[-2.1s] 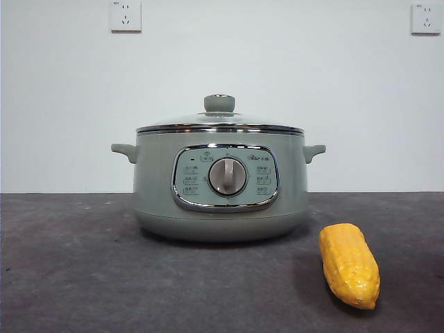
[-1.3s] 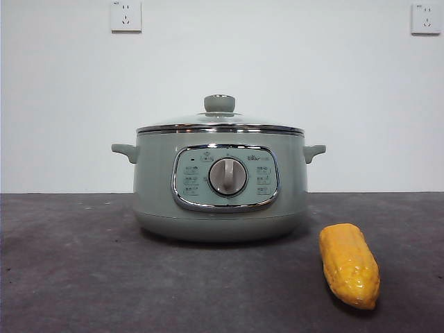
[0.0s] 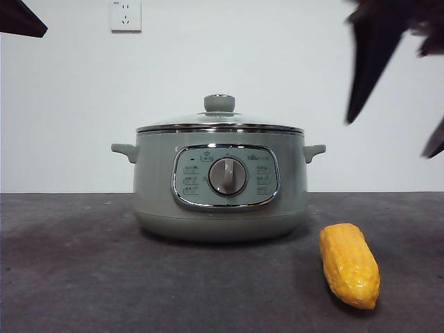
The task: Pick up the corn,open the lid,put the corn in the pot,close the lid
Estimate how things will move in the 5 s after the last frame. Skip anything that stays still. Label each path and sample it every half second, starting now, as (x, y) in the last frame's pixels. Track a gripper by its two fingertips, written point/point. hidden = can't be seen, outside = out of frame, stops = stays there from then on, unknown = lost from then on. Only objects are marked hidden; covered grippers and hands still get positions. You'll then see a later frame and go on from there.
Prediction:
yellow corn cob: (349, 266) (349, 266) (364, 261) (406, 207) (438, 119) (442, 102) (439, 97) (434, 91) (373, 57) (259, 78) hidden
glass pot lid with knob: (220, 120) (220, 120) (220, 120) (220, 120) (220, 120) (220, 120) (220, 119) (221, 118) (193, 77) (105, 68) (82, 69)
left gripper: (42, 37)/(47, 28) (44, 37)/(49, 28) (61, 47)/(66, 39) (108, 55)/(127, 42) (169, 84)/(209, 64) (197, 103)/(241, 91) (205, 108)/(244, 102) (208, 108)/(238, 107) (182, 60)/(210, 60) (98, 50)/(125, 53) (76, 53)/(104, 55)
right gripper: (349, 123)/(425, 157) (313, 251)/(400, 255) (323, 265)/(392, 263) (384, 218)/(414, 208) (436, 153)/(443, 147) outside outside (432, 104)/(443, 99) (339, 63)/(383, 55) (236, 96)/(264, 94) (216, 162)/(241, 163)

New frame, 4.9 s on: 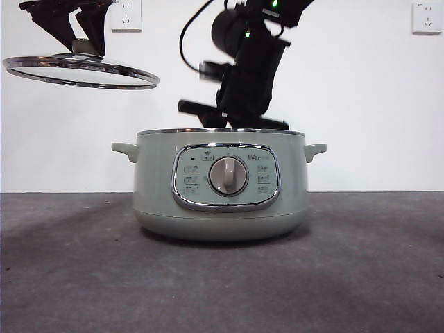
glass pot lid with knob: (81, 69) (88, 68) (98, 68) (135, 65) (181, 69) (207, 96) (216, 103) (223, 118) (221, 118) stops
left gripper: (75, 53)/(103, 56) (80, 52)/(108, 54) (89, 51)/(117, 53) (124, 46)/(154, 47) (169, 47)/(200, 46) (194, 75)/(226, 74) (202, 87)/(233, 87) (209, 107)/(238, 108) (208, 110)/(237, 110) (203, 96)/(235, 95) (190, 44)/(233, 32)
right gripper: (218, 161)/(241, 162) (210, 164)/(238, 166) (221, 103)/(246, 107) (277, 0)/(296, 28) outside outside outside outside outside outside outside

